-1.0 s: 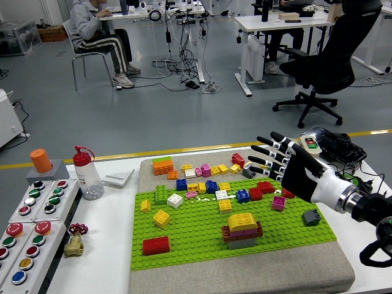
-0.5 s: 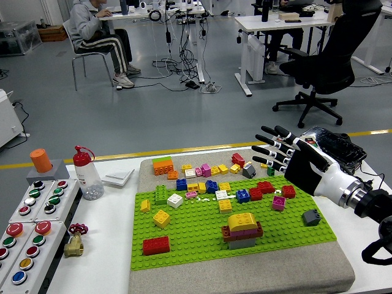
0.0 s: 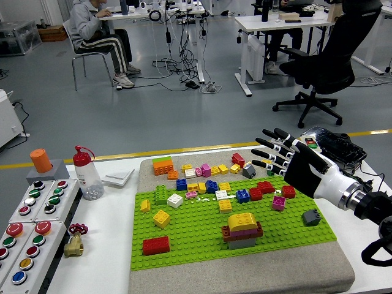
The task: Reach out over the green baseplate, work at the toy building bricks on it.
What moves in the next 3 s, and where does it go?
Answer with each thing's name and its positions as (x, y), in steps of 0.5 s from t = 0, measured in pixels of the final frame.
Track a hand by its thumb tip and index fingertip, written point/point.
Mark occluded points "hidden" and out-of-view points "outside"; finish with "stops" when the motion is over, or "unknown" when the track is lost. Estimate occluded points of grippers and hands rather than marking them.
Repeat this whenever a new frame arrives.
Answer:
black and white five-fingered robot hand: (276, 130)/(264, 131) (273, 132)/(260, 137) (279, 133)/(273, 146) (273, 137)/(271, 140) (280, 137)/(279, 131) (333, 158)/(313, 142) (368, 161)/(354, 161)

